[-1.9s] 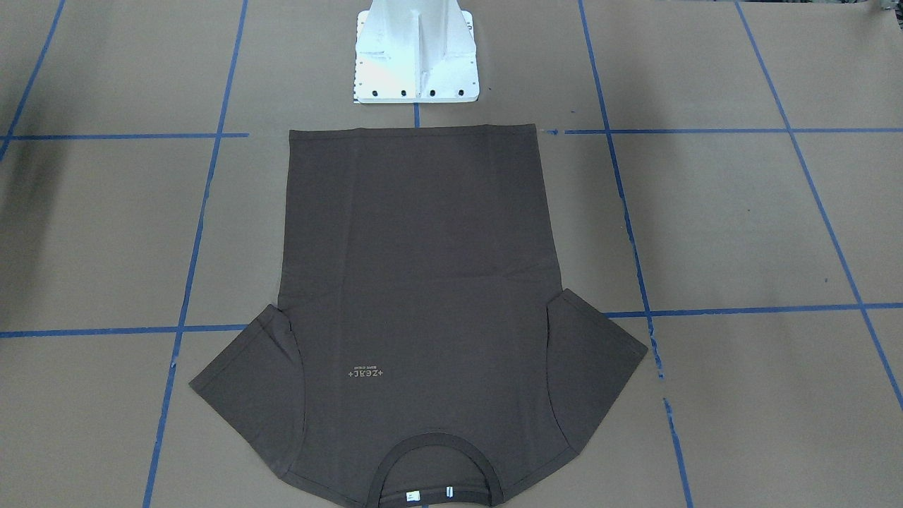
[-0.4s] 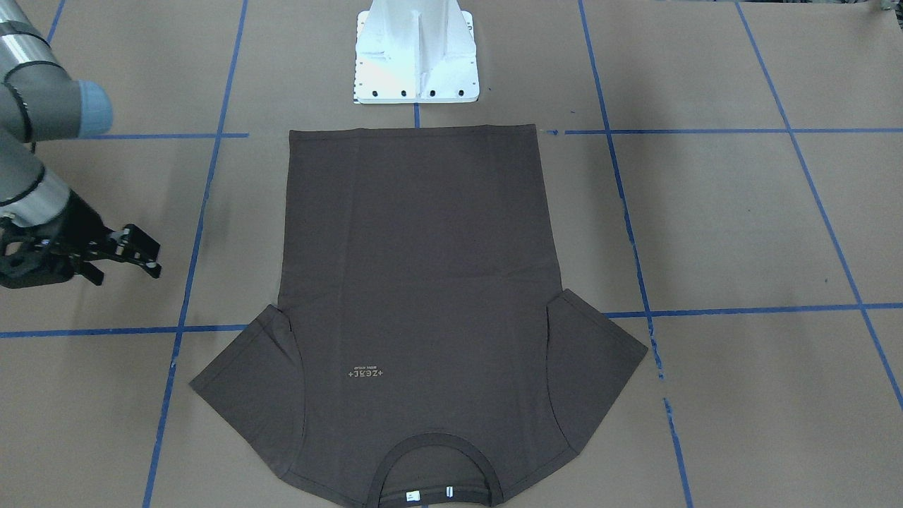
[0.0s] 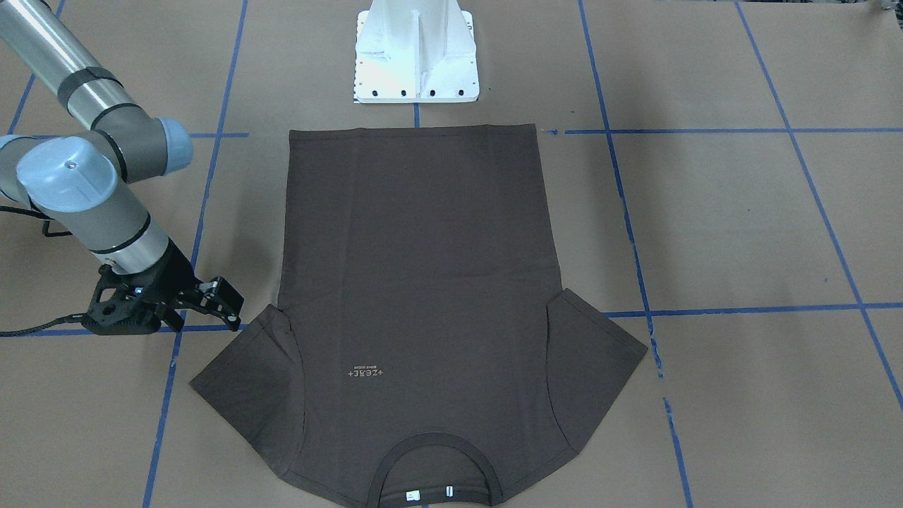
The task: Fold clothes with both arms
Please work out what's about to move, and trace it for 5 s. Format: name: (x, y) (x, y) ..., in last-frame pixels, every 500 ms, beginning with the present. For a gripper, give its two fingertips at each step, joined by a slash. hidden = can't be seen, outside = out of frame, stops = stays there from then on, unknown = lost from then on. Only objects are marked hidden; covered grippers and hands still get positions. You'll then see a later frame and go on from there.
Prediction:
robot's left gripper: outside outside outside outside outside outside outside outside outside/(893, 158) (849, 265)/(803, 256) (700, 302)/(654, 309)
robot's right gripper: (232, 324)/(180, 326) (234, 371)/(186, 369) (223, 379)/(183, 376) (212, 383)/(187, 381) (205, 383)/(201, 383) (227, 385)/(226, 385) (298, 381)/(297, 381) (334, 382)/(333, 382) (376, 359)/(340, 357) (360, 284)/(311, 286) (330, 245)/(283, 249)

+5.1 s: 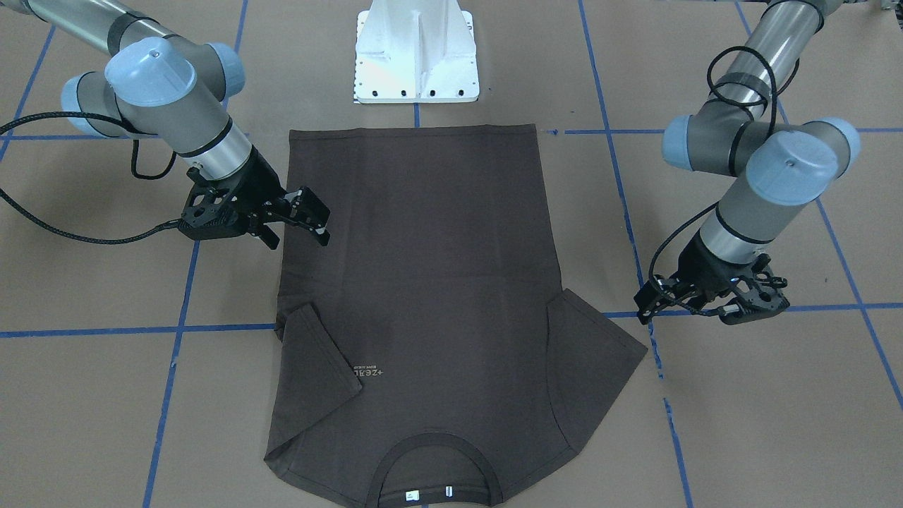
robot's left gripper: (689, 310)/(643, 318) (675, 336)/(631, 344) (659, 337)/(617, 346) (653, 340)/(616, 348) (648, 345)/(622, 351) (647, 349)/(626, 353) (622, 351)/(620, 352) (588, 350)/(587, 350) (531, 348)/(529, 348) (515, 349)/(510, 350) (509, 322)/(473, 333)

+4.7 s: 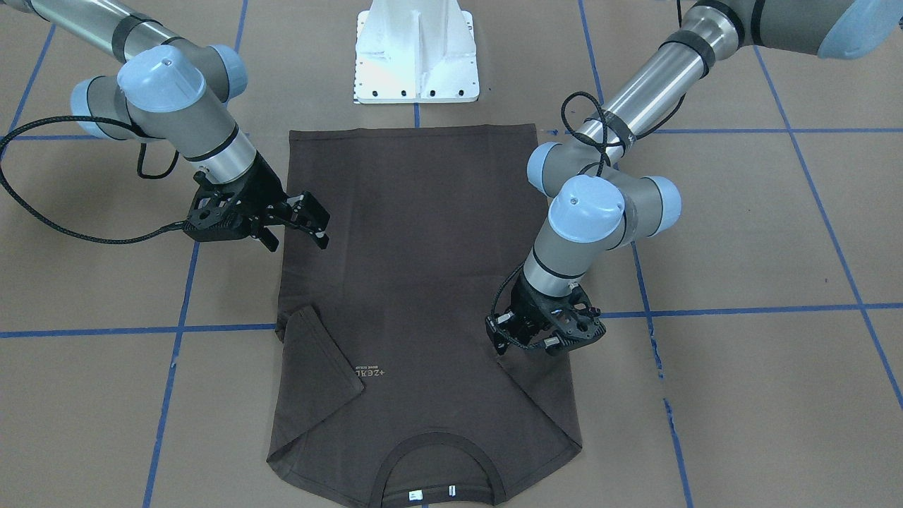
robot's left gripper: (516, 346)/(501, 351) (491, 293)/(451, 302) (503, 220)/(465, 222) (503, 193)/(466, 192) (504, 191)/(467, 191) (505, 192)/(468, 191) (505, 192)/(468, 191) (508, 191)/(471, 191) (537, 148)/(505, 154) (536, 131)/(506, 141) (535, 122)/(509, 132)
robot's right gripper: (324, 246)/(278, 248) (330, 241)/(284, 244) (338, 192)/(296, 192) (332, 143)/(294, 137) (321, 129)/(288, 121) (314, 134)/(286, 127) (304, 136)/(293, 133) (294, 138)/(293, 138) (298, 130)/(297, 130) stops

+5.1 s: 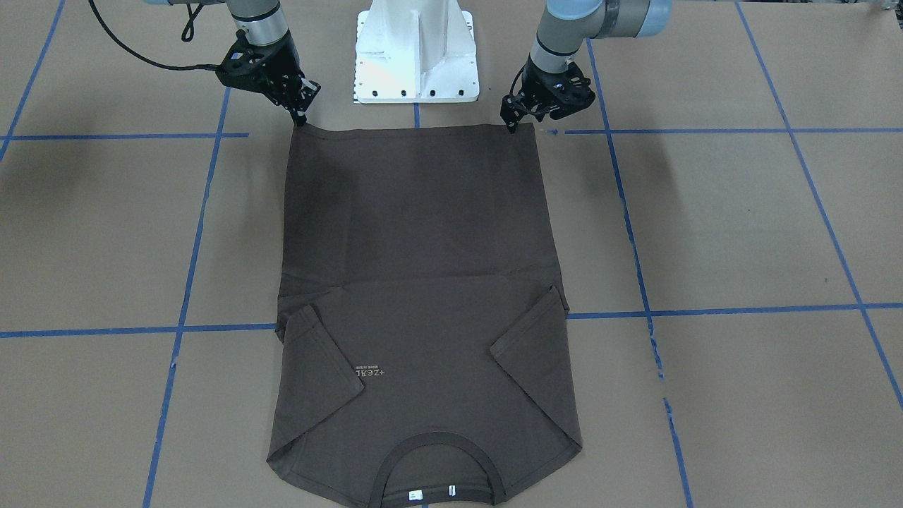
dark brown T-shirt: (422, 317) (422, 317) (422, 317) (420, 313) (411, 292) (402, 272) (398, 285) (397, 310) (397, 326) (397, 333) (397, 334)
robot's left gripper: (535, 122)/(509, 132) (534, 124)/(513, 132) (534, 128)/(524, 132) (526, 122)/(525, 122) (519, 98)/(519, 98) (517, 81)/(516, 82) (509, 141)/(508, 141) (534, 222)/(533, 222) (548, 297)/(547, 298) (547, 354)/(546, 354) (555, 366)/(554, 367)
robot's right gripper: (301, 125)/(300, 125) (301, 125)/(300, 125) (301, 125)/(300, 125) (301, 125)/(300, 125) (294, 83)/(293, 83) (284, 85)/(283, 85) (276, 130)/(275, 130) (251, 219)/(250, 218) (258, 307)/(256, 306) (252, 341)/(251, 340) (241, 351)/(240, 350)

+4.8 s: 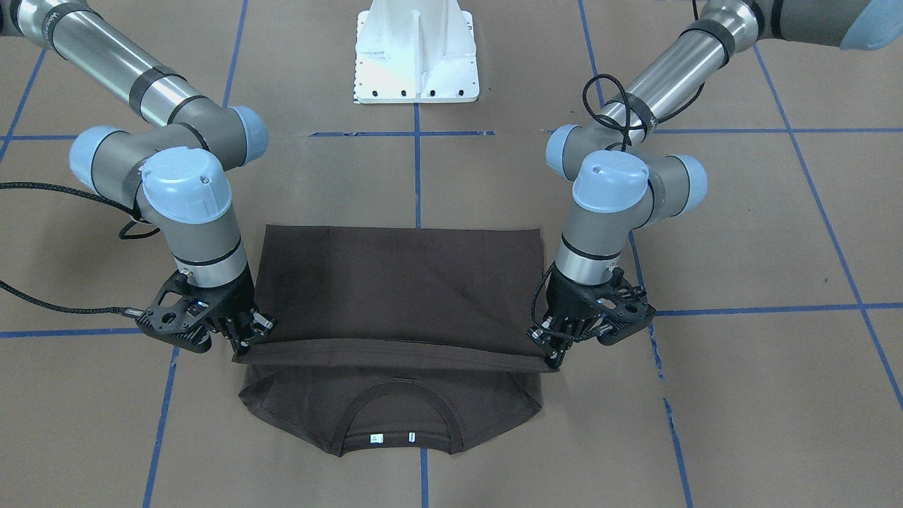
robot's left gripper: (552, 365)/(551, 365) (559, 365)/(553, 368) (560, 358)/(543, 366) (560, 320)/(537, 326) (559, 315)/(536, 322) stops
robot's right gripper: (243, 349)/(242, 348) (237, 353)/(236, 352) (257, 353)/(236, 346) (270, 285)/(239, 273) (289, 245)/(261, 231) (283, 235)/(256, 221) (284, 232)/(258, 217) (283, 229)/(259, 214) (280, 231)/(259, 218) (272, 227)/(272, 227) (269, 218)/(269, 218)

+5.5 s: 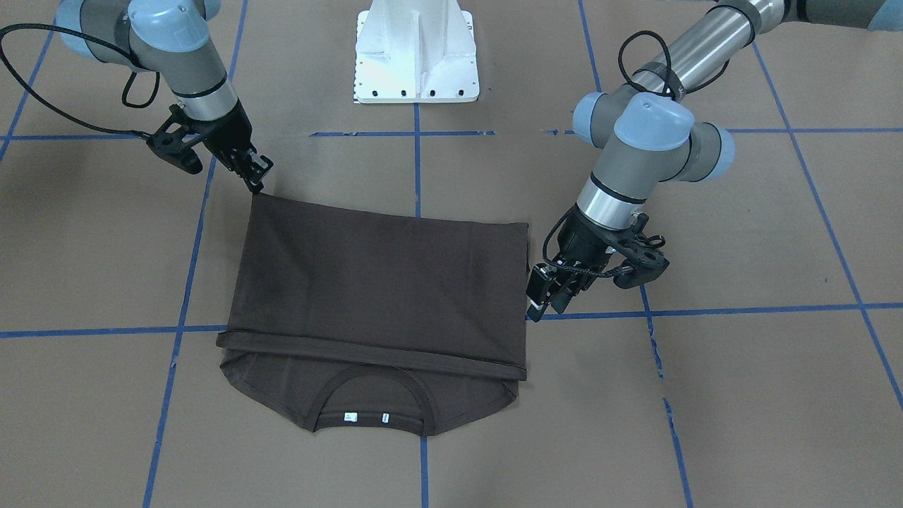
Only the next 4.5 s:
dark brown T-shirt: (378, 315) (364, 267) (350, 220) (339, 183) (339, 183) (339, 183) (339, 183) (339, 184) (343, 185) (347, 186)
robot's left gripper: (554, 312)/(532, 319) (533, 298)/(512, 306) (526, 293)/(505, 300) (501, 271)/(478, 276) (482, 203)/(462, 208) (500, 188)/(482, 195) (496, 179)/(478, 187) (487, 173)/(471, 181) (476, 177)/(476, 177) (488, 186)/(487, 186)
robot's right gripper: (258, 189)/(258, 189) (274, 115)/(274, 115) (293, 53)/(293, 53) (300, 38)/(288, 35) (306, 81)/(272, 69) (310, 116)/(274, 101) (310, 124)/(275, 108) stops

